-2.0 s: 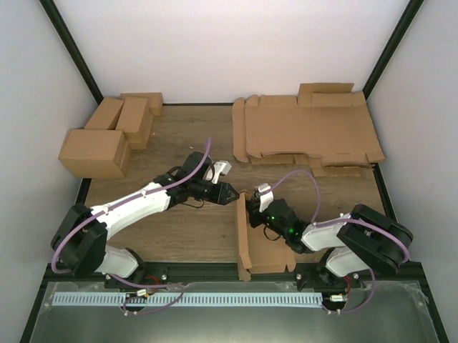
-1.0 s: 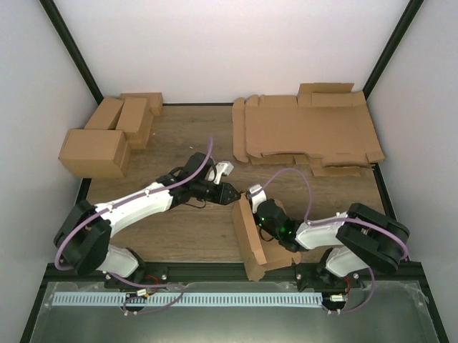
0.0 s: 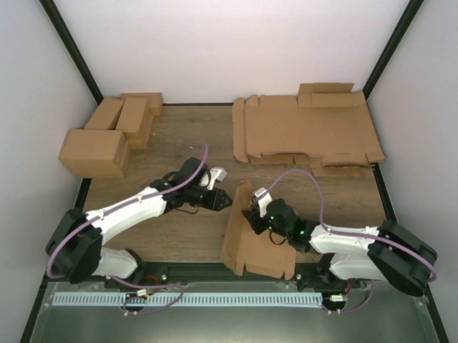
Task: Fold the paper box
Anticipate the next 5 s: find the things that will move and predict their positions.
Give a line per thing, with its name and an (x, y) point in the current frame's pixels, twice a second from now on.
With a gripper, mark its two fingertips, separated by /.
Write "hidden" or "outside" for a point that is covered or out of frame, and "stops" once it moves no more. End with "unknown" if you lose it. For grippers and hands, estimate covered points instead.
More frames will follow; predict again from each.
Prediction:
brown cardboard box blank: (258, 232) (251, 233) (248, 233) (248, 233) (246, 231) (231, 216) (227, 210) (228, 211) (232, 216) (236, 221) (238, 230)
robot's left gripper: (226, 201)/(232, 203) (225, 200)/(233, 201) (204, 206)/(218, 209) (204, 213)/(212, 215) (209, 205)/(209, 205) (205, 171)/(206, 171) (209, 170)/(209, 170) (216, 179)/(216, 179) (218, 182)/(218, 183) (224, 189)/(224, 189) (227, 198)/(227, 198)
robot's right gripper: (244, 211)/(251, 206) (250, 197)/(261, 192) (236, 180)/(246, 175) (233, 190)/(239, 185) (236, 185)/(237, 184) (235, 169)/(236, 169) (238, 173)/(240, 172) (242, 179)/(248, 175) (261, 179)/(267, 177) (249, 164)/(253, 164) (249, 187)/(252, 187)

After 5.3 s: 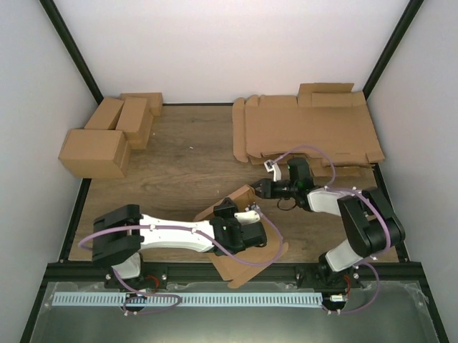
brown cardboard box blank: (239, 235) (237, 241) (236, 244) (233, 247) (231, 248) (229, 249) (232, 245) (232, 242) (234, 242) (239, 244) (238, 247)
robot's right gripper: (247, 189)/(251, 189) (254, 201)/(258, 200) (256, 205)/(259, 203) (256, 209)/(259, 207) (258, 211)/(261, 209) (256, 214)/(258, 212) (257, 214)/(258, 210) (252, 214)/(255, 210) (249, 213)/(254, 207) (248, 212)/(255, 206) (246, 219)/(253, 211)

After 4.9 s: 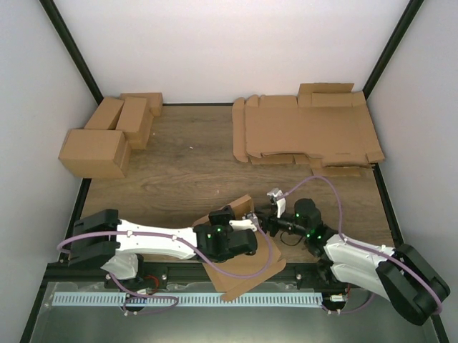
brown cardboard box blank: (238, 247) (238, 248) (236, 248) (234, 247) (240, 247) (244, 247) (247, 246) (251, 242) (254, 239) stops
robot's right gripper: (246, 218)/(254, 210) (247, 225)/(257, 212) (250, 223)/(256, 212) (253, 215)/(256, 210) (249, 209)/(252, 205) (247, 211)/(251, 206) (246, 214)/(248, 212) (242, 206)/(243, 205) (245, 200)/(245, 200) (247, 197)/(247, 197) (246, 202)/(249, 201)

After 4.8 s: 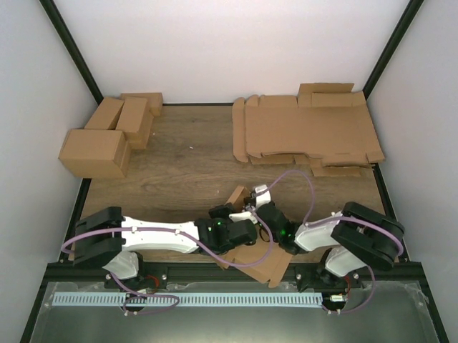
brown cardboard box blank: (255, 237) (258, 245) (260, 252) (258, 253) (253, 250) (240, 233) (229, 218) (223, 201) (221, 199) (213, 189) (207, 181)
robot's left gripper: (230, 206)/(231, 206) (236, 212)/(236, 212) (237, 211)/(237, 212) (235, 212)/(235, 212) (233, 208)/(234, 211) (217, 170)/(245, 189) (173, 185)/(196, 185) (180, 197)/(199, 193) (195, 202)/(198, 201) (193, 180)/(193, 181) (191, 176)/(192, 176)
robot's right gripper: (246, 198)/(247, 198) (246, 205)/(251, 203) (253, 208)/(261, 204) (255, 204)/(263, 202) (252, 204)/(253, 204) (259, 190)/(260, 189) (255, 180)/(256, 180) (258, 183)/(258, 183) (258, 181)/(259, 182) (245, 183)/(260, 188) (252, 178)/(264, 182)

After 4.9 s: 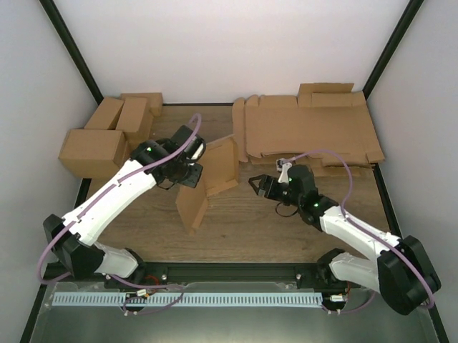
brown cardboard box blank: (206, 180) (209, 186) stops
robot's left gripper: (190, 174)/(191, 174) (193, 181)/(194, 182) (194, 181)/(194, 182) (194, 182)/(195, 182) (191, 182)/(199, 186) (180, 156)/(194, 158) (191, 161)/(200, 159) (197, 161)/(204, 160) (203, 169)/(208, 170) (208, 173)/(211, 174) (197, 170)/(211, 173)
robot's right gripper: (250, 180)/(263, 184) (253, 158)/(260, 161) (246, 158)/(251, 160) (243, 156)/(248, 157) (244, 158)/(247, 159) (243, 158)/(246, 159) (242, 157)/(246, 158) (239, 156)/(245, 157) (237, 156)/(242, 157) stops

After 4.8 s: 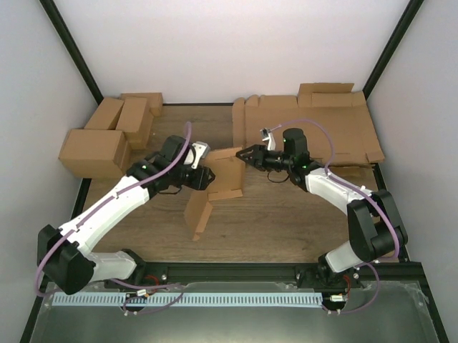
brown cardboard box blank: (213, 188) (208, 189) (208, 189) (206, 191) (205, 193) (205, 194) (205, 196) (205, 199) (204, 198) stops
robot's left gripper: (202, 173)/(214, 177) (188, 162)/(198, 162) (190, 162)/(198, 161) (197, 162)/(201, 161) (198, 166)/(201, 165) (199, 167)/(202, 167) (199, 168)/(202, 168) (200, 170)/(203, 170) (200, 170)/(203, 170) (190, 159)/(197, 159) (187, 169)/(198, 170)
robot's right gripper: (237, 155)/(241, 158) (236, 159)/(241, 162) (236, 159)/(241, 161) (233, 162)/(238, 163) (235, 163)/(242, 163) (238, 151)/(248, 144) (229, 150)/(237, 140) (226, 168)/(231, 158) (227, 175)/(232, 163) (225, 181)/(230, 169) (224, 182)/(229, 171)

